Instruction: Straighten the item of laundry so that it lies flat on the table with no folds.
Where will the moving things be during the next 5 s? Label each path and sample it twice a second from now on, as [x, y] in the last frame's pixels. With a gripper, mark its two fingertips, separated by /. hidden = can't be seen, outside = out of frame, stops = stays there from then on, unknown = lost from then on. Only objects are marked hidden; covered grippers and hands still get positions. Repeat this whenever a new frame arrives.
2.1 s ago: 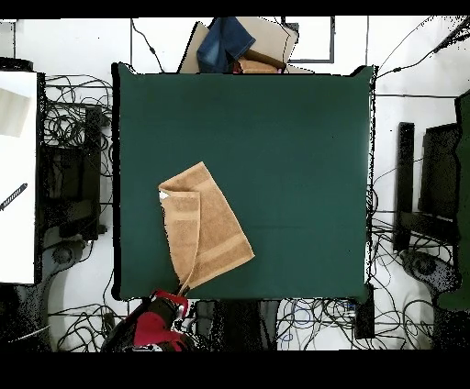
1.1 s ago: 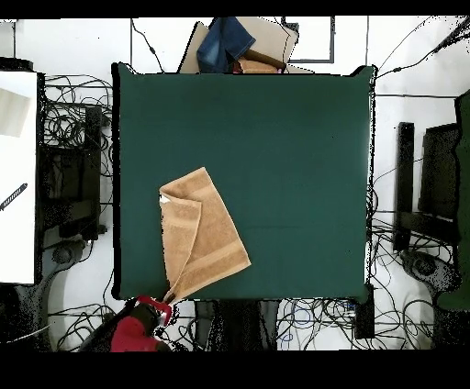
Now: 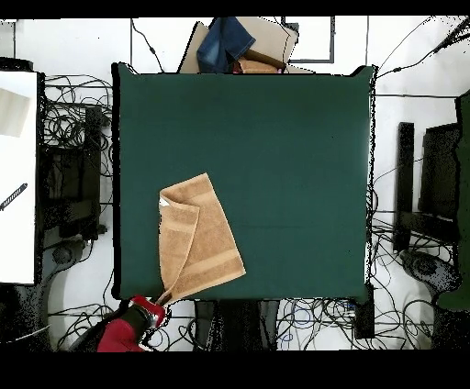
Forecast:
gripper: [169, 290]/[171, 291] [175, 283]/[185, 290] [177, 280]/[187, 285] [163, 276]/[174, 282] [147, 280]/[159, 286] [140, 284]/[152, 291] [136, 281]/[149, 289] [162, 239]/[175, 247] [181, 220]/[193, 228] [166, 224]/[178, 230] [166, 228]/[178, 235]

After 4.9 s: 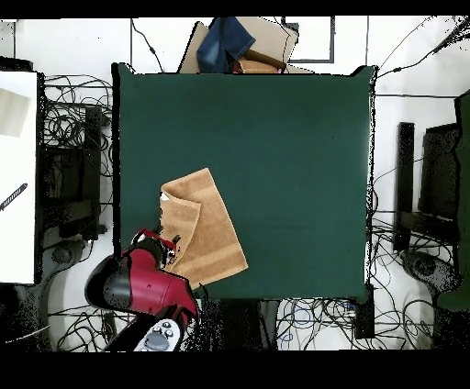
gripper: [165, 227]/[178, 234] [167, 232]/[180, 238] [164, 230]/[178, 236] [169, 226]/[182, 233] [183, 231]/[196, 236] [185, 238]/[197, 242] [188, 237]/[200, 242] [186, 251]/[199, 256] [185, 258]/[198, 263] [187, 252]/[199, 257] [191, 241]/[204, 246]

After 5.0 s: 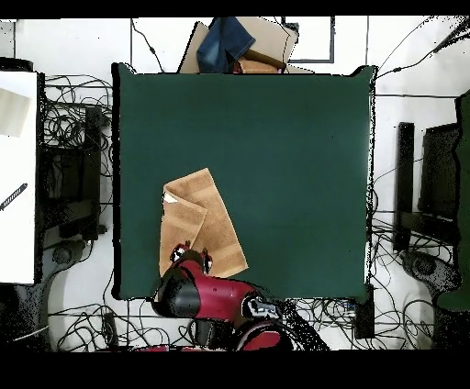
gripper: [192, 238]/[205, 243] [190, 249]/[203, 254] [188, 261]/[200, 265] [188, 256]/[201, 260] [190, 253]/[203, 257] [187, 254]/[200, 259] [186, 258]/[198, 262] [186, 258]/[198, 262] [186, 258]/[198, 262] [184, 252]/[196, 256] [170, 240]/[182, 243]

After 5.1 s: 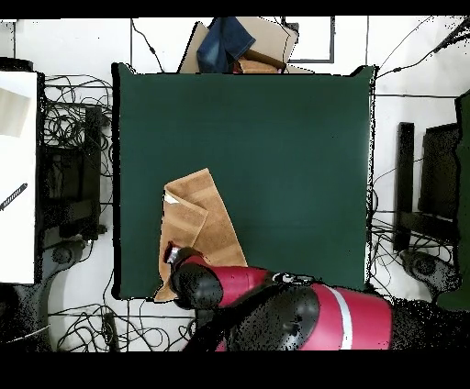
gripper: [171, 242]/[184, 245] [166, 238]/[178, 241] [163, 244]/[175, 247] [158, 247]/[171, 249] [163, 246]/[176, 247] [176, 241]/[189, 243] [173, 252]/[185, 254] [172, 253]/[184, 254] [172, 252]/[185, 254] [173, 251]/[184, 254] [167, 256]/[179, 258]

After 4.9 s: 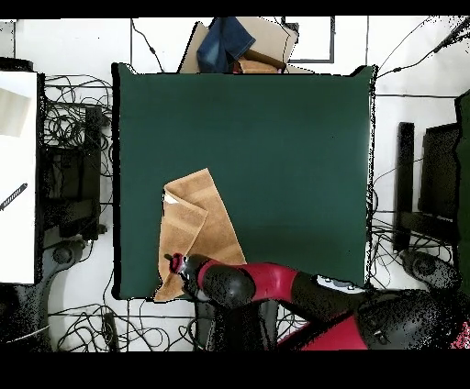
gripper: [168, 255]/[180, 257] [171, 255]/[182, 258] [186, 245]/[196, 249] [190, 235]/[200, 239] [189, 234]/[199, 238] [188, 234]/[198, 238] [188, 234]/[197, 238] [188, 234]/[198, 237] [187, 232]/[196, 236] [180, 234]/[189, 238] [176, 236]/[185, 240]

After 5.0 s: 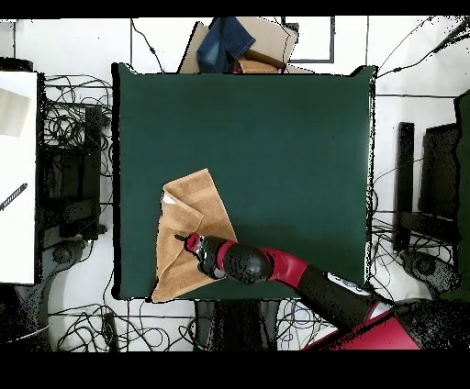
tan towel: [197, 236] [196, 236] [196, 236] [195, 237] [188, 237] [179, 236] stops
gripper: [176, 236]/[185, 240] [174, 238]/[183, 241] [173, 238]/[183, 241] [173, 238]/[183, 241] [165, 238]/[175, 240] [153, 235]/[163, 236] [151, 235]/[161, 236] [151, 236]/[162, 236] [163, 231]/[174, 232] [174, 226]/[185, 228] [170, 227]/[180, 229]

